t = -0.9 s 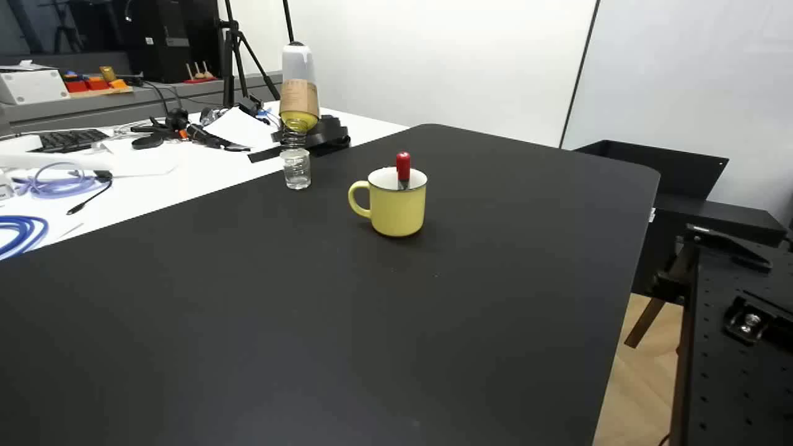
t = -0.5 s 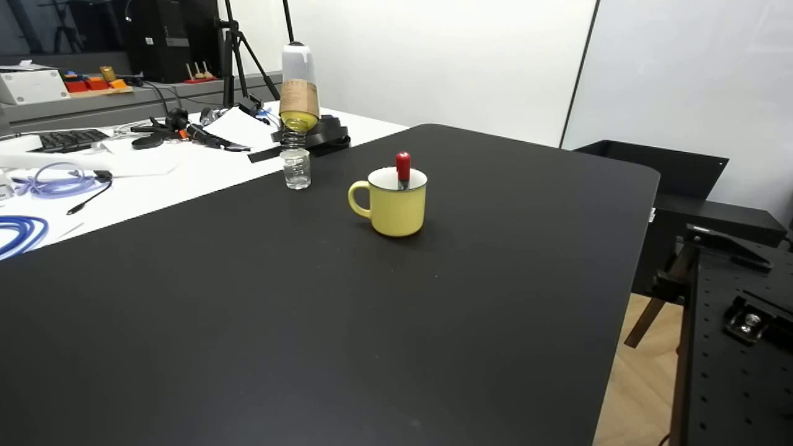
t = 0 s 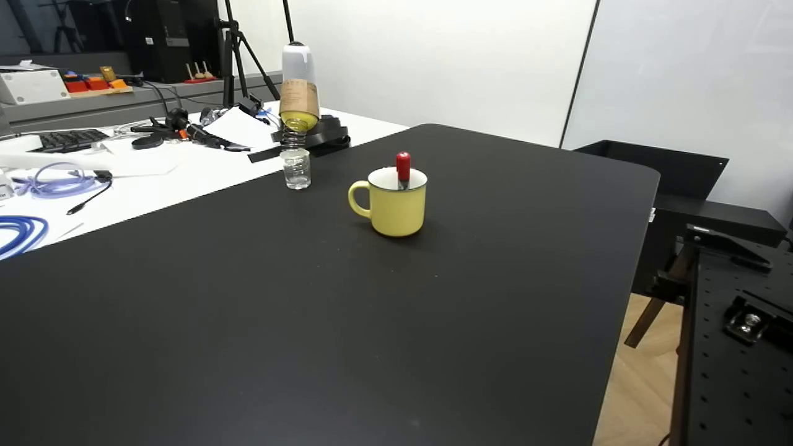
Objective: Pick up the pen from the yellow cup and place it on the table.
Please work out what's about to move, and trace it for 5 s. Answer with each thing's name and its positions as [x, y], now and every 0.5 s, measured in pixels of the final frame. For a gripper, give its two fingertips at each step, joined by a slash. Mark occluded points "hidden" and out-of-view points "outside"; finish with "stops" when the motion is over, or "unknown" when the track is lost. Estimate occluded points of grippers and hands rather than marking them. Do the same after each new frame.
red-capped marker pen: [404, 192] [404, 192] [404, 192] [404, 192] [404, 192] [404, 192] [405, 191] [409, 188] [402, 171] [397, 111] [415, 79]
gripper: outside [602, 16]/outside [519, 80]/[486, 77] [465, 120]/[433, 132] [434, 136]/[402, 152] [426, 139]/[394, 156] [427, 155]/[409, 167] [421, 166]/[415, 170] [416, 151]/[410, 155] [411, 88]/[404, 90] [429, 51]/[422, 53]

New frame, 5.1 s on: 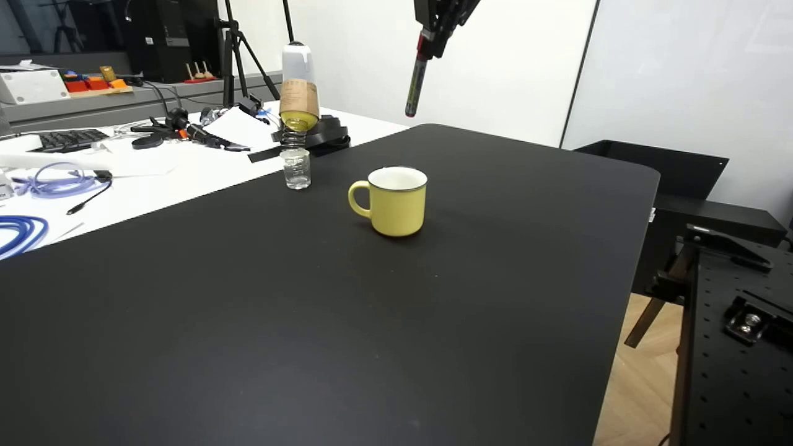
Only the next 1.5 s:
red-capped marker pen: [418, 76] [435, 111] [442, 146] [477, 187]
gripper: [434, 55]/[427, 56] [451, 94]/[443, 95] [457, 127]/[449, 128] [472, 137]/[446, 142]

